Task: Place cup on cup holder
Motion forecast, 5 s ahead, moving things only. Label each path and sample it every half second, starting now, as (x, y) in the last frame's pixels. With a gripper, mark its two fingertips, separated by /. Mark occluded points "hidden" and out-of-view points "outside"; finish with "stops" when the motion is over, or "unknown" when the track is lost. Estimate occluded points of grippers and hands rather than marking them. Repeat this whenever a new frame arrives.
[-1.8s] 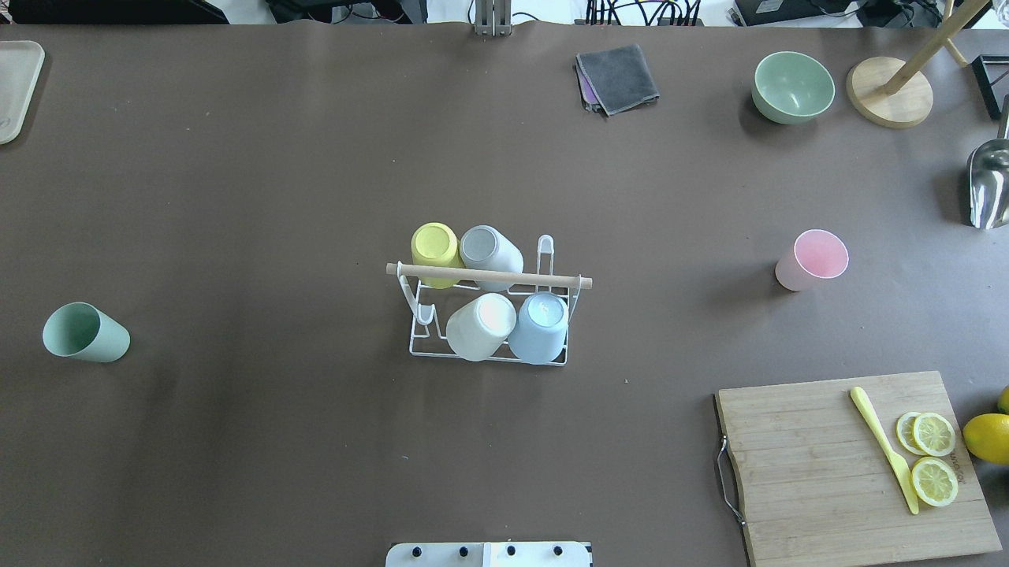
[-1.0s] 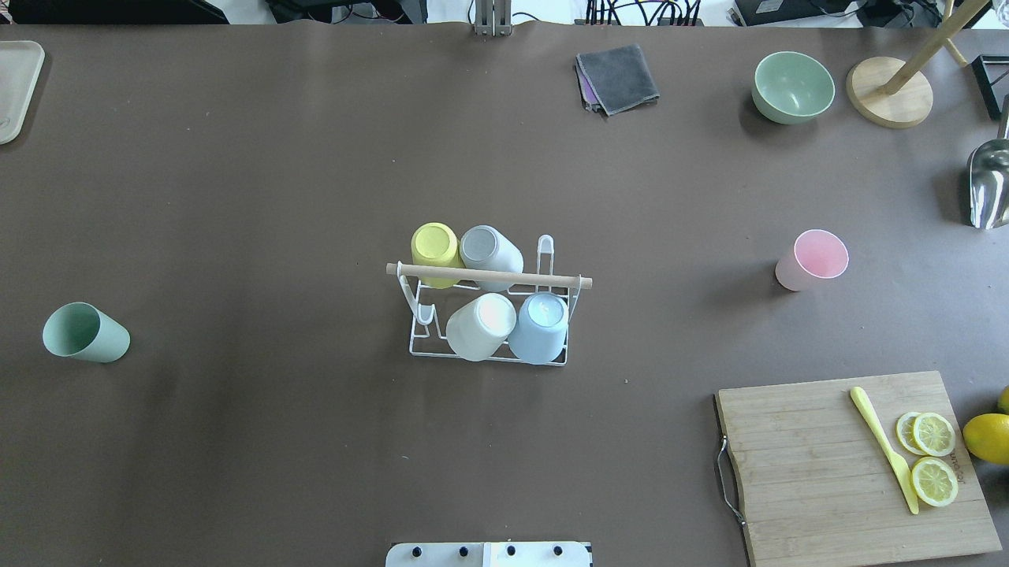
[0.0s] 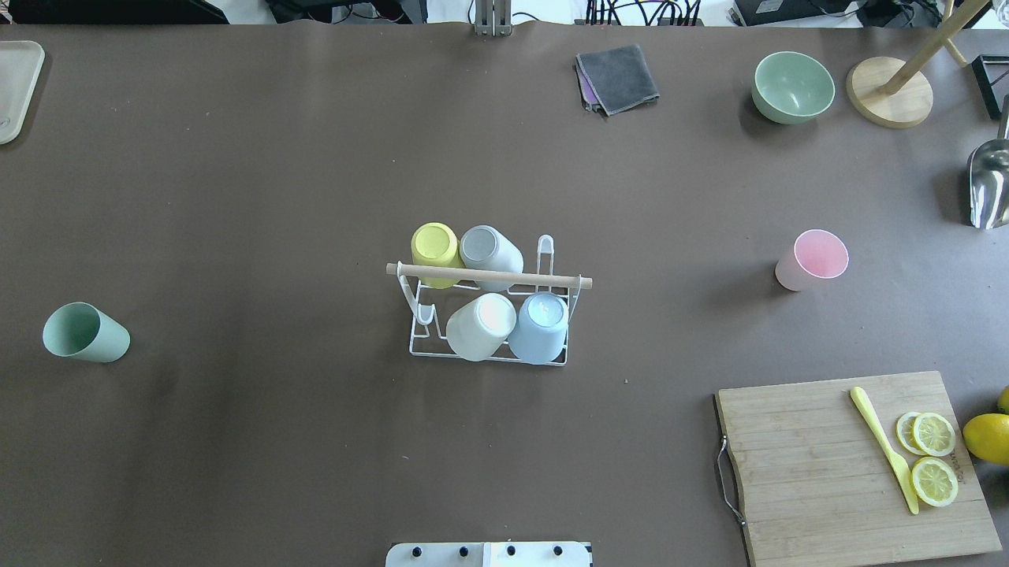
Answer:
robot's left gripper: outside outside outside outside outside outside outside outside outside/(2, 229) outside/(59, 239) (45, 253)/(103, 266)
robot's right gripper: outside outside outside outside (998, 229)/outside (937, 228)/(996, 208) (899, 230)/(953, 200) (836, 202)/(882, 164) (788, 221)/(822, 178) (774, 253)/(793, 206) (769, 277)/(781, 228)

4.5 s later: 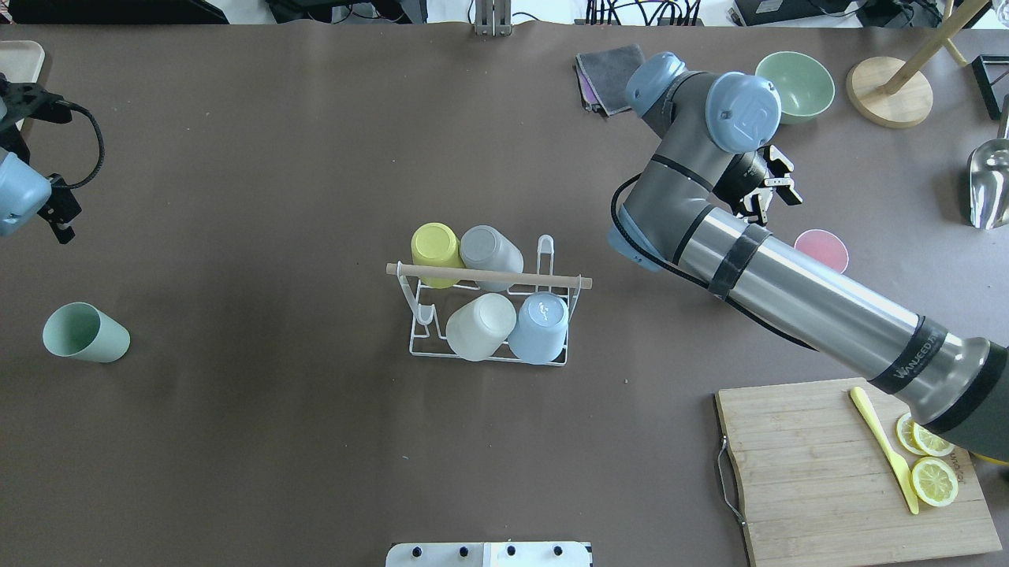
robot's left gripper: (3, 226)/(63, 240) (47, 255)/(105, 269) (65, 280)/(120, 291) (74, 288)/(131, 298) (72, 300)/(129, 311) (68, 311)/(124, 322) (69, 321)/(127, 329) (70, 334)/(129, 341) (67, 338)/(126, 345) (69, 344)/(119, 351) (62, 351)/(104, 359)
robot's right gripper: (774, 255)/(792, 208) (769, 278)/(780, 229) (779, 284)/(786, 234) (786, 286)/(789, 236) (792, 287)/(793, 237) (805, 291)/(806, 241) (811, 295)/(811, 244) (821, 301)/(820, 250) (828, 303)/(826, 252) (834, 306)/(832, 254) (835, 305)/(834, 253)

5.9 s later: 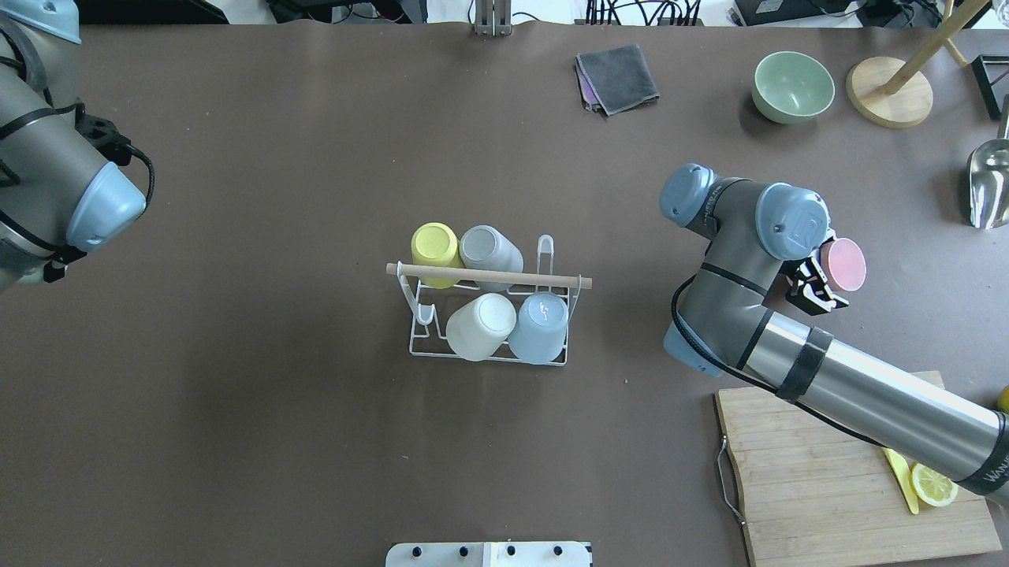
mint green cup: (22, 258) hidden (79, 184) (184, 176) (289, 169) (339, 156) (376, 206) (402, 256) (414, 269) (426, 281) (427, 282)
pink cup: (832, 266) (832, 268) (832, 268) (836, 263) (839, 258) (875, 219) hidden hidden hidden (787, 109) (772, 79)
robot's left gripper: (8, 257)/(51, 280) (20, 204)/(64, 234) (81, 169)/(120, 199) (174, 146)/(207, 176) (300, 164)/(332, 193) (342, 132)/(373, 167) (388, 179)/(420, 218) (401, 247)/(434, 287) (415, 254)/(449, 294) (427, 254)/(460, 294) (425, 254)/(459, 293)
robot's right gripper: (840, 306)/(838, 253) (841, 306)/(840, 254) (842, 303)/(841, 254) (842, 300)/(841, 256) (843, 293)/(844, 252) (869, 252)/(873, 212) (914, 217)/(922, 176) (865, 195)/(878, 158) (812, 167)/(819, 128) (783, 152)/(785, 111) (740, 122)/(748, 82)

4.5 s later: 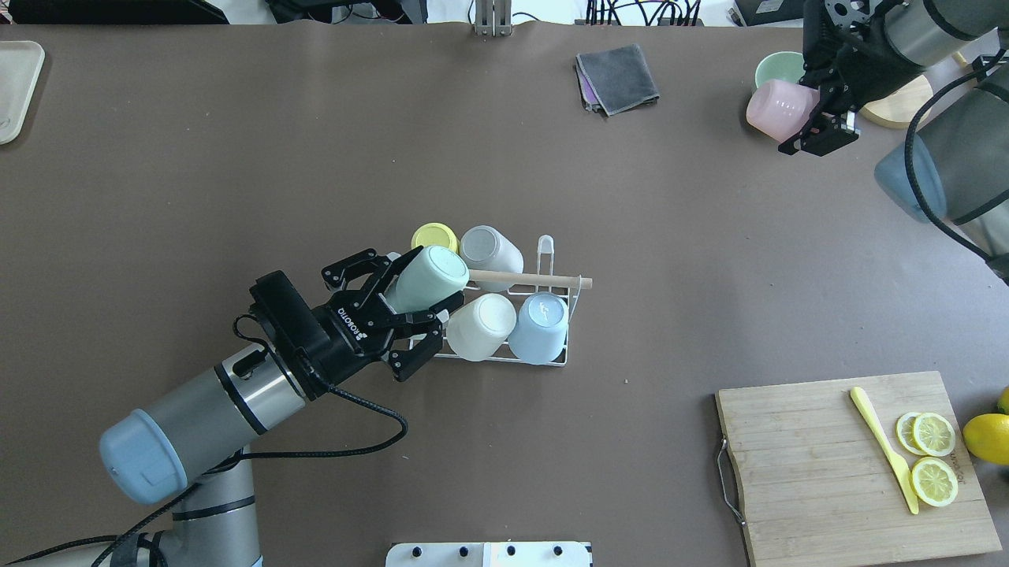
mint green cup: (427, 282) (427, 282) (426, 282) (427, 282) (428, 283) (429, 283) (426, 307) (424, 325) stops
pink cup: (787, 109) (771, 77) (755, 46) (710, 68) (656, 108) (601, 149) (573, 175) (552, 198) (549, 213) (547, 220) (544, 222)
robot's left gripper: (426, 254)/(460, 294) (425, 254)/(459, 293) (425, 256)/(458, 295) (429, 255)/(463, 294) (431, 256)/(464, 294) (428, 258)/(461, 296) (427, 258)/(460, 296) (414, 260)/(457, 312) (404, 246)/(448, 299) (370, 173)/(420, 222) (322, 117)/(377, 162)
robot's right gripper: (781, 151)/(782, 110) (737, 119)/(746, 79) (721, 83)/(736, 40) (664, 89)/(685, 47) (594, 147)/(613, 106) (563, 178)/(579, 138) (543, 211)/(554, 170) (524, 230)/(533, 187) (522, 246)/(529, 203) (522, 252)/(528, 209) (518, 255)/(524, 212)

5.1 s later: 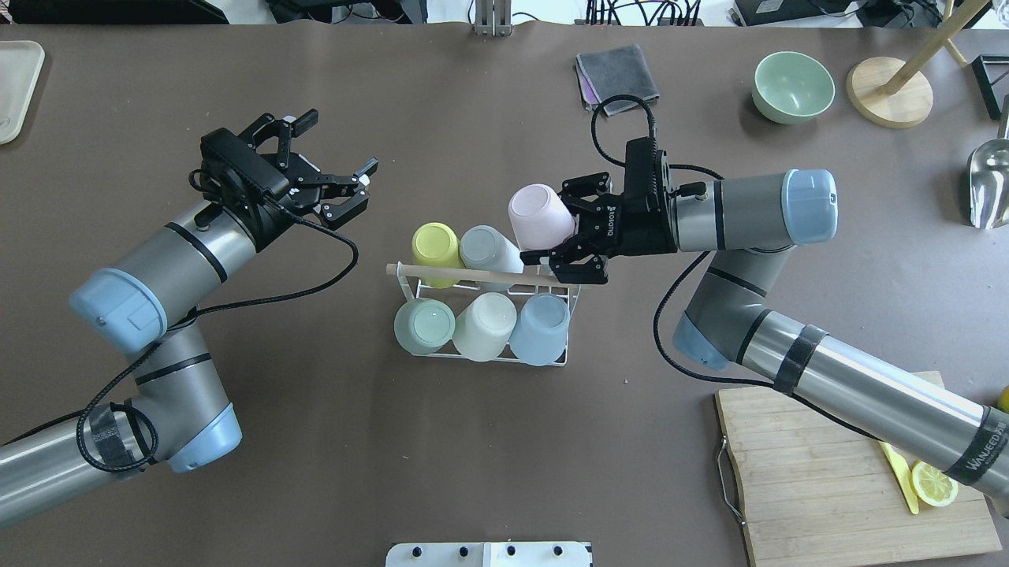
pink cup: (544, 222) (545, 243) (546, 258) stops
robot's left gripper: (319, 116)/(373, 161) (281, 89)/(337, 132) (208, 93)/(263, 136) (121, 74)/(182, 118) outside/(54, 136) outside outside outside outside outside outside
robot's right gripper: (518, 255)/(524, 212) (521, 262)/(530, 204) (531, 257)/(538, 200) (562, 221)/(568, 173) (599, 146)/(613, 110) (629, 93)/(665, 78) (685, 156)/(737, 146) (795, 226)/(849, 214) (936, 218)/(997, 215) outside outside

